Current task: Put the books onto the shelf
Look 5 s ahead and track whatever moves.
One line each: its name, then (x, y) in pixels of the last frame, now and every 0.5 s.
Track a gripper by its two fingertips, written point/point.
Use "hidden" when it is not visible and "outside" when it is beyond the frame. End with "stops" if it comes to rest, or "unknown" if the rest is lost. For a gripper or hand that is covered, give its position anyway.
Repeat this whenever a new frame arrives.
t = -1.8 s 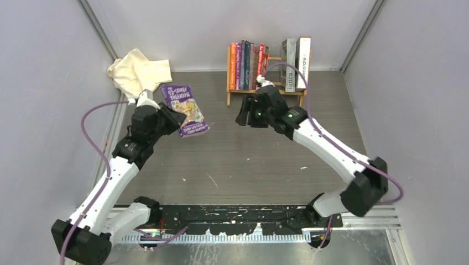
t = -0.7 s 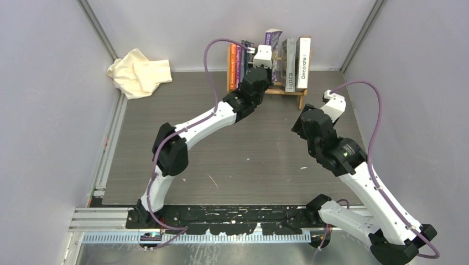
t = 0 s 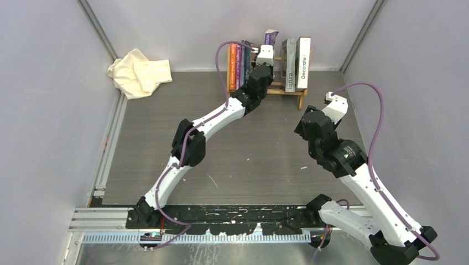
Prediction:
purple paperback book: (270, 56) (265, 59) (266, 67) stops
robot's left gripper: (264, 63)/(269, 63) (262, 65)/(266, 65) (262, 73)/(266, 73) (257, 71)/(265, 71) (256, 70)/(269, 70) (240, 47)/(256, 46) (186, 54)/(200, 48) (188, 68)/(198, 62) (201, 71)/(209, 66) (213, 74)/(220, 69) (221, 71)/(227, 66)
robot's right gripper: (304, 121)/(318, 126) (305, 118)/(320, 124) (306, 118)/(320, 123) (305, 118)/(319, 124) (305, 118)/(319, 124) (297, 105)/(311, 110) (280, 85)/(280, 85) (274, 72)/(274, 72) (276, 67)/(276, 67) (271, 70)/(271, 70) (268, 71)/(268, 71)

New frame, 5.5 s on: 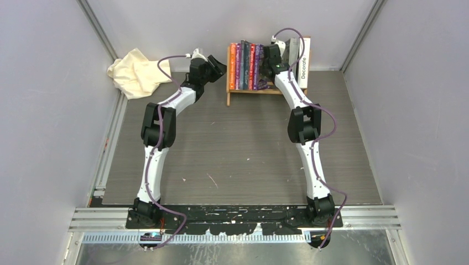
purple paperback book: (262, 67) (259, 68) (258, 68) (257, 69) (256, 70) (254, 72) stops
wooden book shelf: (267, 76) (264, 76) (264, 76) (263, 77) (263, 77) (261, 79) stops
row of colourful books: (243, 66) (240, 67) (240, 67) (240, 68) (239, 70) (237, 72) (234, 73) stops
robot's left gripper: (224, 72)/(230, 68) (224, 70)/(228, 66) (228, 67)/(230, 64) (229, 65)/(230, 63) (228, 62)/(229, 61) (225, 65)/(226, 64) (222, 70)/(222, 70) (221, 76)/(221, 76) (220, 82)/(220, 82) (214, 85)/(215, 84) (194, 100)/(206, 93)
robot's right gripper: (263, 72)/(263, 72) (256, 72)/(256, 72) (255, 73)/(255, 73) (254, 73)/(254, 73) (253, 75)/(253, 75) (253, 76)/(253, 76) (251, 77)/(251, 77) (250, 76)/(252, 76) (251, 72)/(256, 72) (252, 69)/(258, 70) (264, 76)/(285, 78)

